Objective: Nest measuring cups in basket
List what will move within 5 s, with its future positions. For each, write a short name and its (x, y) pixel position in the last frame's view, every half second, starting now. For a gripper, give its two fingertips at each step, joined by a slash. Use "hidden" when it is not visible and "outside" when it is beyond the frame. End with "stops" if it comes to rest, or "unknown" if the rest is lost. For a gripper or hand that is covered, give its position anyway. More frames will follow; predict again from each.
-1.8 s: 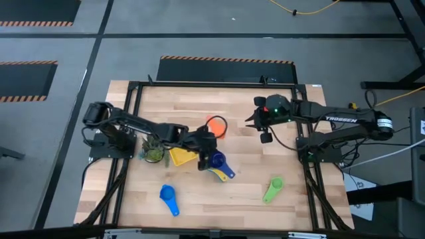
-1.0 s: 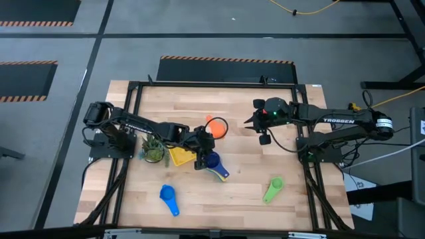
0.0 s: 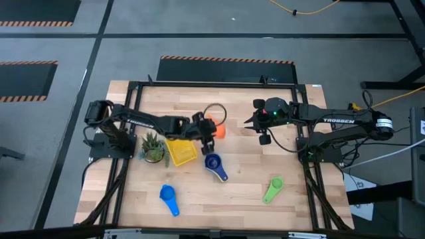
orange measuring cup: (216, 128) (216, 128) (216, 128) (216, 128) (216, 128) (216, 130) (219, 135) (222, 134) (226, 127) (220, 118) (214, 121)
robot's left gripper: (215, 131)/(216, 135) (211, 110)/(213, 113) (208, 112)/(209, 113) (207, 112)/(209, 113) (208, 114)/(209, 115) (210, 120)/(211, 121) (211, 125)/(212, 126) (213, 125)/(213, 125) (218, 115)/(219, 115) (211, 105)/(211, 105) (200, 109)/(200, 109)
robot's right gripper: (245, 127)/(244, 123) (245, 127)/(244, 123) (245, 127)/(244, 123) (245, 128)/(244, 124) (245, 128)/(244, 124) (245, 128)/(244, 124) (245, 128)/(244, 124) (245, 128)/(244, 124) (245, 123)/(246, 119) (246, 119)/(247, 115) (237, 96)/(239, 93)

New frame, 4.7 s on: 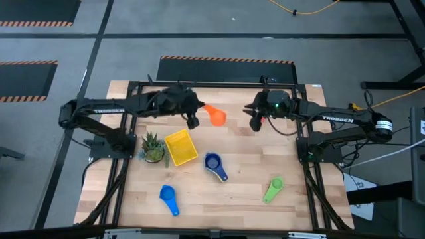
orange measuring cup: (215, 116) (213, 124) (211, 132) (211, 139) (214, 141) (214, 140) stops
robot's left gripper: (204, 104)/(204, 104) (200, 113)/(200, 113) (204, 129)/(204, 129) (208, 138)/(208, 138) (210, 141)/(210, 141) (210, 141)/(210, 141) (212, 140)/(212, 140) (212, 138)/(212, 138) (212, 139)/(212, 139) stops
robot's right gripper: (243, 110)/(244, 107) (233, 95)/(235, 92) (225, 94)/(227, 91) (219, 103)/(220, 102) (220, 125)/(221, 124) (222, 130)/(223, 131) (222, 132)/(223, 133) (222, 138)/(222, 139) (225, 135)/(226, 136) stops

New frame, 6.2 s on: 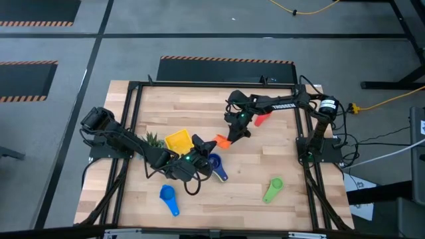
orange measuring cup: (221, 142) (221, 142) (221, 141) (221, 141) (221, 140) (217, 135) (212, 129) (214, 148) (215, 160) (216, 164) (216, 164)
robot's left gripper: (217, 142)/(217, 142) (217, 142)/(217, 142) (217, 142)/(217, 142) (218, 144)/(218, 145) (219, 144)/(219, 147) (206, 136)/(207, 138) (178, 132)/(178, 133) (180, 139)/(180, 139) (181, 142)/(181, 142) stops
robot's right gripper: (227, 143)/(229, 144) (228, 143)/(229, 145) (227, 143)/(228, 144) (226, 143)/(226, 143) (224, 138)/(224, 138) (218, 132)/(218, 132) (208, 119)/(208, 119) (212, 137)/(212, 137) (211, 152)/(211, 151) stops

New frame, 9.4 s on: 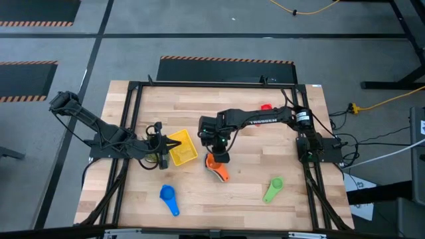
robot's left gripper: (181, 143)/(182, 143) (181, 143)/(182, 143) (181, 143)/(182, 143) (181, 143)/(182, 143) (181, 143)/(182, 143) (181, 143)/(182, 143) (181, 143)/(182, 143) (182, 143)/(182, 143) (182, 170)/(182, 170) (168, 201)/(169, 202) (156, 200)/(157, 200)
robot's right gripper: (214, 156)/(214, 154) (216, 155)/(216, 154) (216, 155)/(216, 153) (215, 154)/(215, 152) (215, 156)/(215, 154) (221, 161)/(220, 149) (239, 165)/(236, 152) (250, 162)/(248, 149) (248, 162)/(245, 149) stops

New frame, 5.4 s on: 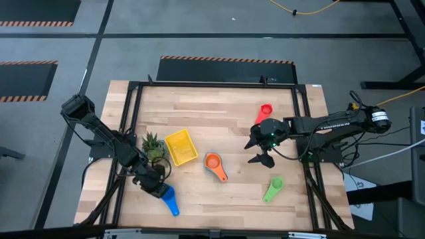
light blue measuring cup: (169, 199) (169, 199) (169, 200) (180, 199) (199, 182) (208, 168) (211, 166) (215, 166) stops
robot's left gripper: (156, 196)/(159, 198) (160, 190)/(163, 191) (161, 189)/(163, 191) (176, 199)/(176, 199) (204, 175)/(204, 175) (203, 154)/(203, 154) (208, 159)/(208, 159) (210, 158)/(210, 158) (208, 157)/(210, 157) (208, 158)/(210, 159) (209, 148)/(210, 150)
robot's right gripper: (248, 162)/(245, 149) (248, 162)/(245, 149) (248, 162)/(245, 149) (248, 162)/(245, 149) (246, 159)/(244, 145) (245, 152)/(245, 138) (244, 141)/(246, 127) (245, 142)/(247, 127) (245, 142)/(247, 128) (246, 142)/(249, 128) (246, 139)/(250, 127)

